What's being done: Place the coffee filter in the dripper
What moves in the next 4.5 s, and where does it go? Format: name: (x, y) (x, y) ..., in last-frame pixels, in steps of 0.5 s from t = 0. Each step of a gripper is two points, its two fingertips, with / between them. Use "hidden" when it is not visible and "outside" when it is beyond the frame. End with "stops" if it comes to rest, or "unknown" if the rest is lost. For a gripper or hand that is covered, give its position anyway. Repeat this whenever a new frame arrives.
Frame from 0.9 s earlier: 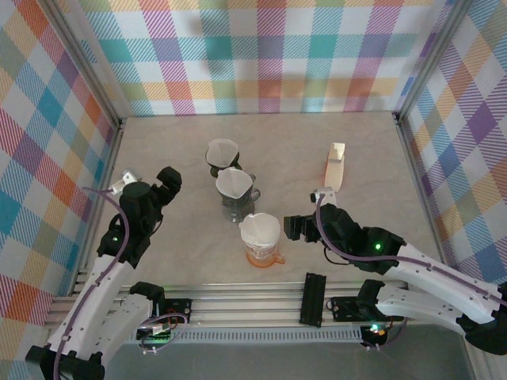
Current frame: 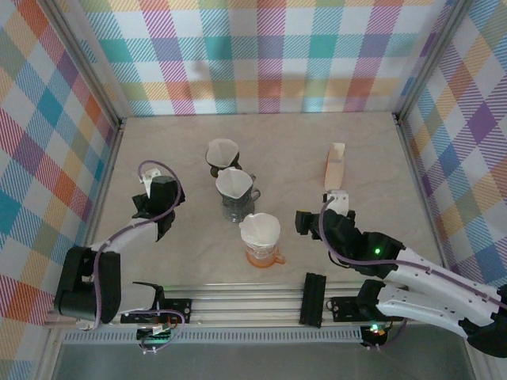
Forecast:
robot's left gripper: (143, 196)/(171, 186) (157, 195)/(184, 191) stops
robot's right gripper: (303, 211)/(334, 211) (305, 211)/(337, 211) (318, 196)/(350, 197) (342, 187)/(371, 190) (337, 183)/(364, 184) stops

